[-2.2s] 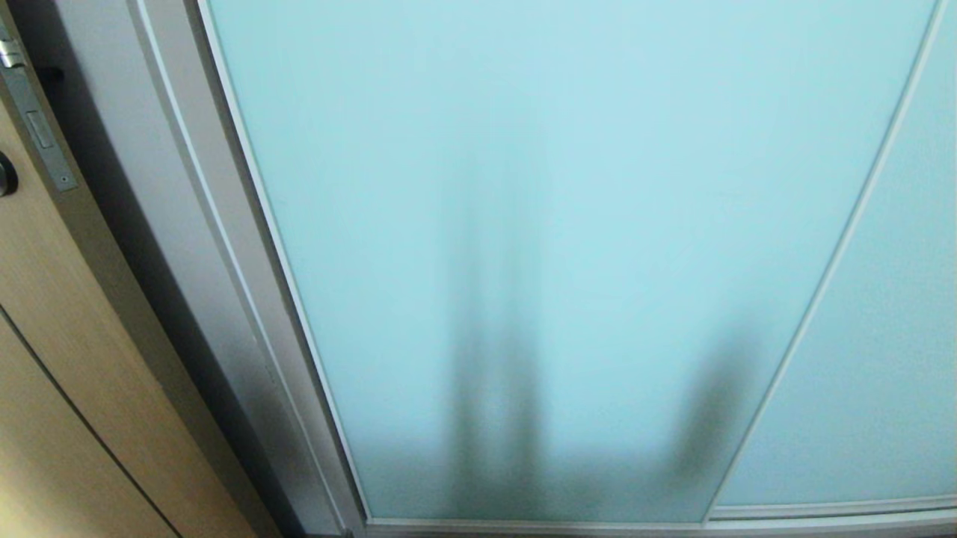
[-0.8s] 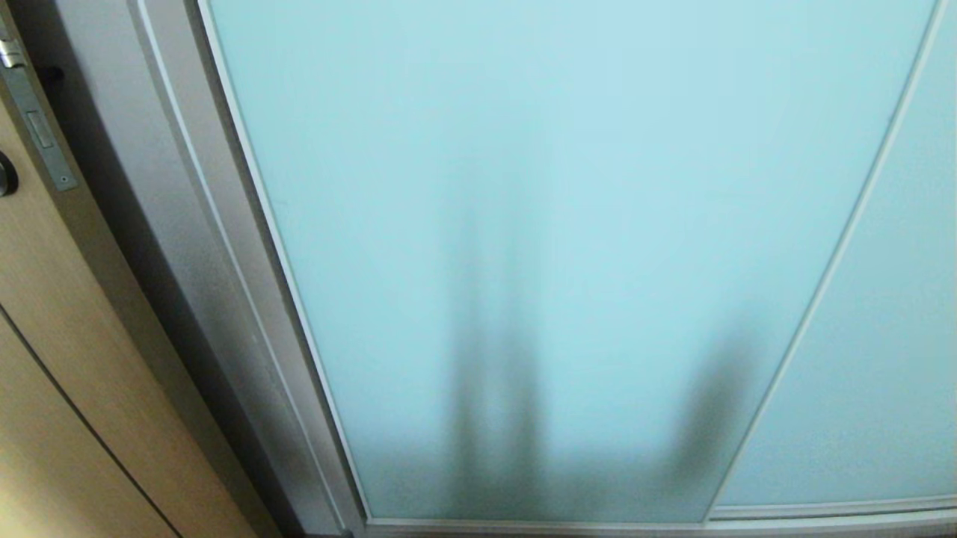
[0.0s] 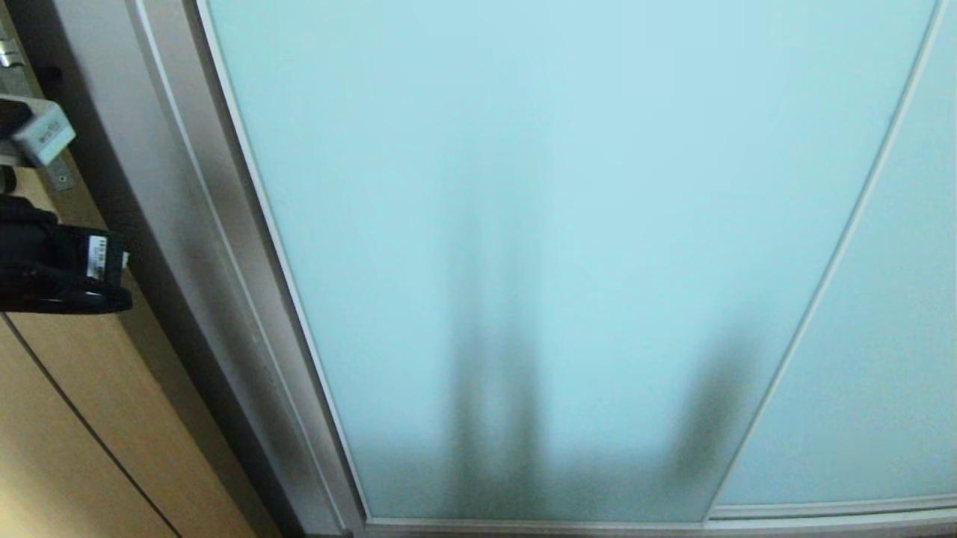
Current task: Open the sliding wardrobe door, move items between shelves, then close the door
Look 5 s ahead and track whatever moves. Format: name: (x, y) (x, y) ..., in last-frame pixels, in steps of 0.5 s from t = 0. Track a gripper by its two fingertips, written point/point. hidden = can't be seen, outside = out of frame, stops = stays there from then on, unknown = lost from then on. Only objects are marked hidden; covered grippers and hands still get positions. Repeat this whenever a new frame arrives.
robot's left gripper: (127, 251)/(129, 252) (176, 251)/(177, 251) (211, 255)/(212, 255) (225, 250)/(226, 250) (237, 250)/(238, 250) (248, 251)/(249, 251) (259, 253)/(260, 252) (296, 266)/(296, 266) (278, 257)/(279, 257) (236, 249)/(237, 249) (244, 254)/(245, 254)

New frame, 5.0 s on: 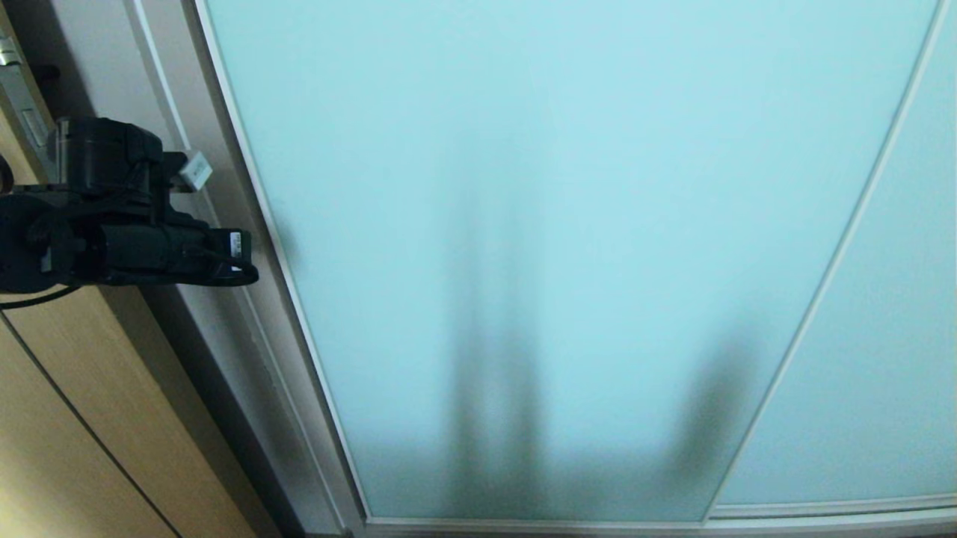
light blue sliding wardrobe door: (556, 230) (556, 230) (556, 230) (556, 230) (556, 230) (556, 230) (560, 230) (572, 230) (586, 231) (593, 232) (595, 232)
robot's left gripper: (244, 254)/(245, 254) (251, 251)/(252, 251) (254, 252)/(256, 252) (268, 257)/(269, 257) (275, 255)/(276, 255) (278, 254)/(279, 254) (288, 261)/(289, 261) (328, 274)/(329, 274) (335, 259)/(336, 258) (265, 203)/(266, 202) (220, 201)/(221, 201)

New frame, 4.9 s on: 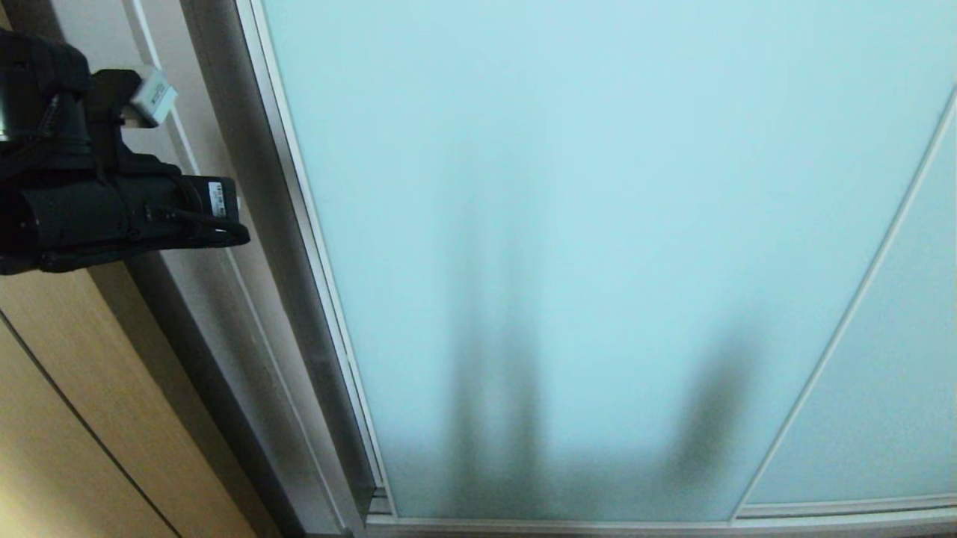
light blue sliding wardrobe door: (595, 232) (595, 232) (595, 232) (595, 232) (596, 232) (601, 232) (636, 238) (671, 245) (701, 251) (724, 256) (746, 261)
robot's left gripper: (230, 199)/(232, 199) (233, 218)/(234, 218) (265, 226)/(266, 226) (281, 235)/(282, 235) (304, 228)/(305, 228) (326, 239)/(327, 239) (361, 246)/(362, 246) (405, 250)/(406, 250) (452, 266)/(453, 266) (500, 282)/(501, 282) (540, 296)/(541, 296)

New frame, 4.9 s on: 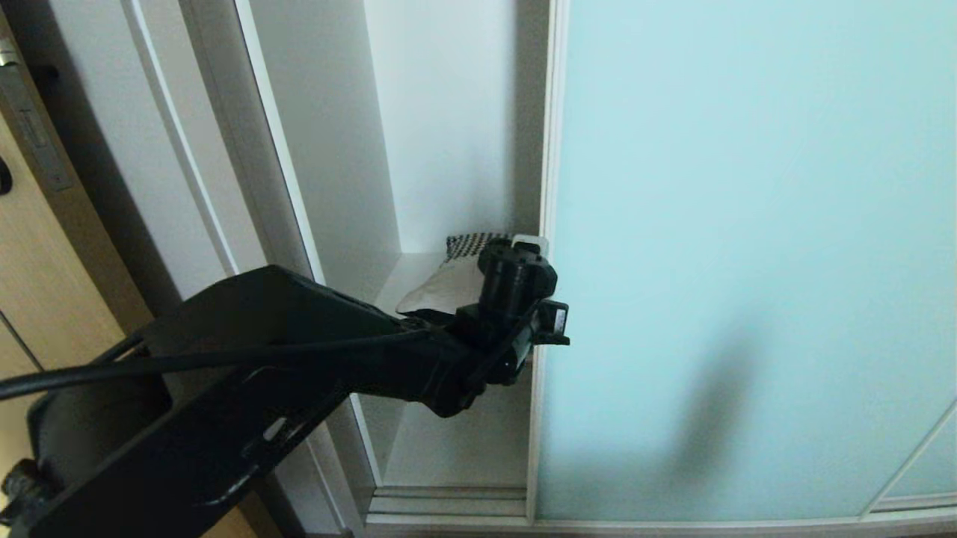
light blue sliding wardrobe door: (743, 260) (763, 265) (782, 270) (801, 275) (812, 279) (823, 283) (834, 287) (839, 289) (844, 290) stops
robot's left gripper: (536, 295)/(537, 296) (572, 297)/(573, 297) (625, 316)/(626, 316) (656, 319)/(657, 319) (608, 222)/(609, 222) (405, 119)/(406, 119) (167, 168)/(168, 168) outside outside outside outside

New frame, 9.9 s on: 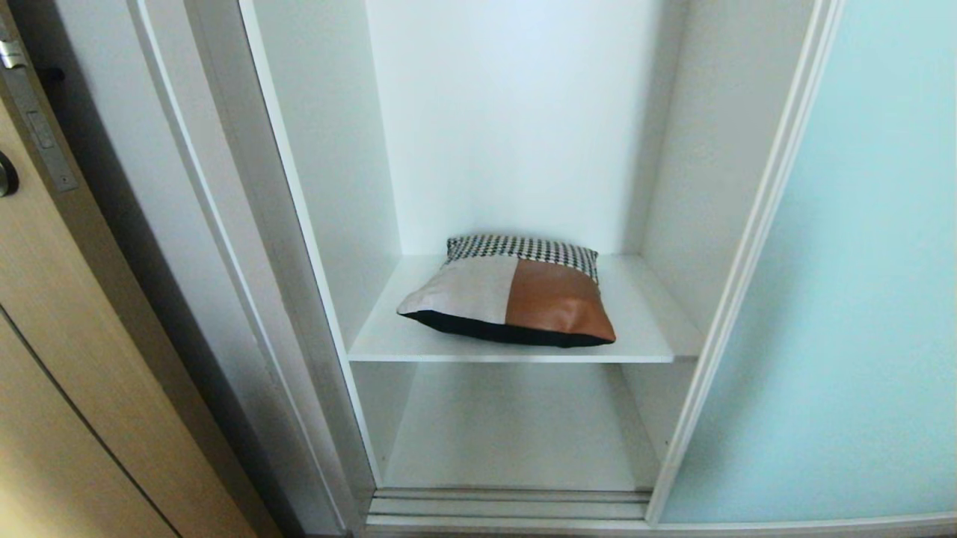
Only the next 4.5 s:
robot's right gripper: outside outside (759, 319)/(760, 319) (601, 338)/(602, 338) (583, 328)/(585, 329) (587, 312)/(617, 328) (569, 305)/(606, 328) (595, 299)/(633, 326) (593, 300)/(630, 328) (584, 290)/(616, 319)

